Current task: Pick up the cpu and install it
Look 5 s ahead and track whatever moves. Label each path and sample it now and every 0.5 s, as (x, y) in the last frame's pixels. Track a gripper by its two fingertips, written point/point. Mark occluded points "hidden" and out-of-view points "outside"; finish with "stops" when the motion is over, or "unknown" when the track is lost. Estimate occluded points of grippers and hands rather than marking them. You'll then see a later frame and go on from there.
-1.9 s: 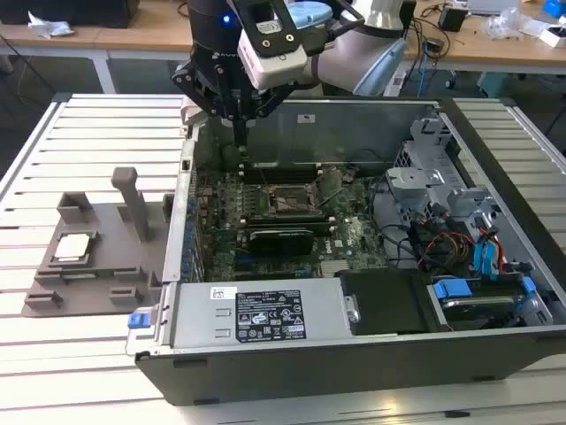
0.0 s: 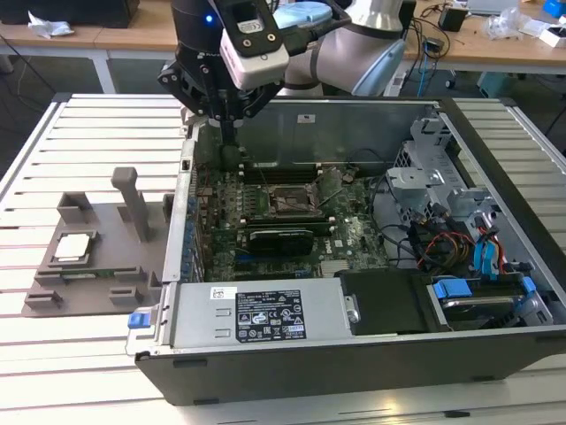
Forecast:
gripper: (232, 155)/(231, 155) (227, 155)/(226, 155) (223, 156)/(222, 156) (217, 156)/(217, 156) (209, 156)/(209, 156) (194, 157)/(193, 157) (186, 157)/(185, 157) (179, 157)/(178, 157) (174, 157)/(173, 157) (168, 157)/(168, 157) (161, 158)/(161, 158)

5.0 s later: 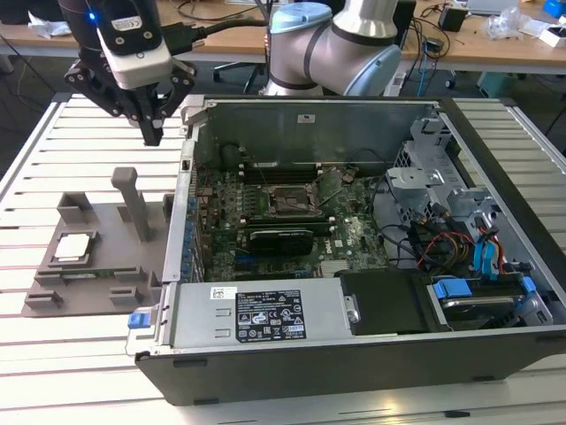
gripper: (161, 158)/(161, 158) (156, 158)/(155, 158) (148, 158)/(147, 158) (140, 158)/(139, 158) (133, 159)/(132, 159) (127, 159)/(127, 159) (120, 159)/(120, 159) (111, 159)/(111, 159) (104, 160)/(104, 160) (96, 160)/(96, 160) (91, 160)/(90, 160)

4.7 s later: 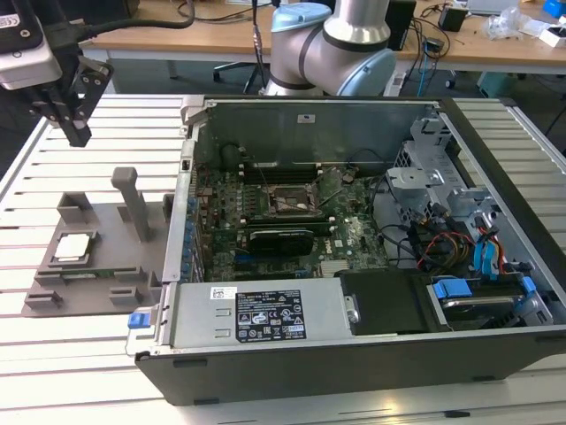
gripper: (94, 160)/(94, 160) (88, 160)/(88, 160) (81, 161)/(80, 161) (71, 161)/(71, 161) (63, 161)/(63, 161) (54, 162)/(54, 162) (47, 162)/(47, 162) (39, 163)/(39, 163) (32, 163)/(31, 163) (23, 163)/(23, 163) (21, 163)/(21, 163)

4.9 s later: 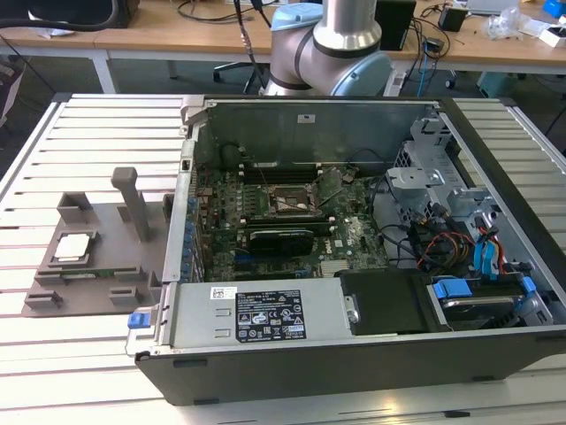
gripper: (21, 163)/(21, 163) (21, 163)/(21, 163) (21, 163)/(20, 163) (21, 163)/(20, 163) (22, 163)/(18, 163) (31, 163)/(9, 163) (41, 162)/outside (41, 167)/outside (41, 167)/outside stops

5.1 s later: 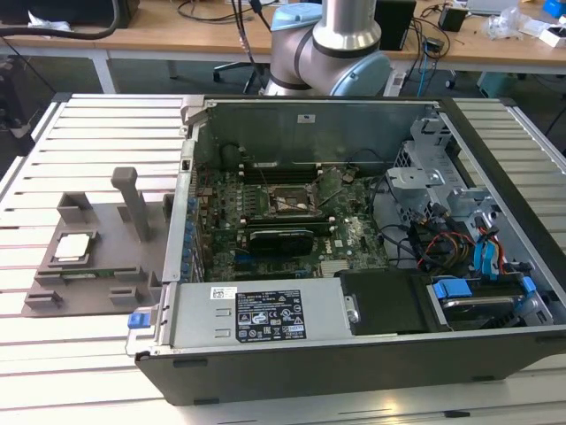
gripper: (43, 171)/outside (45, 174)/outside (46, 176)/outside (48, 179)/(2, 178) (49, 181)/(3, 181) (51, 183)/(5, 183) (52, 186)/(7, 186) (53, 188)/(8, 187) (54, 189)/(10, 189) (55, 191)/(11, 191) (57, 193)/(13, 193)

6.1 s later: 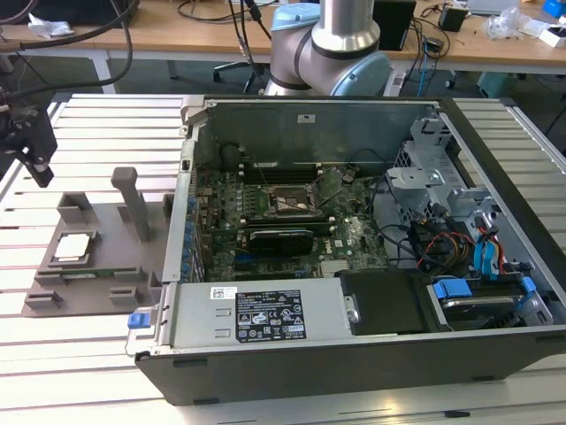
gripper: (60, 198)/(16, 198) (61, 200)/(18, 200) (63, 202)/(20, 202) (63, 204)/(21, 204) (65, 206)/(22, 206) (66, 207)/(24, 207) (66, 209)/(25, 209) (68, 211)/(26, 211) (69, 213)/(28, 213) stops

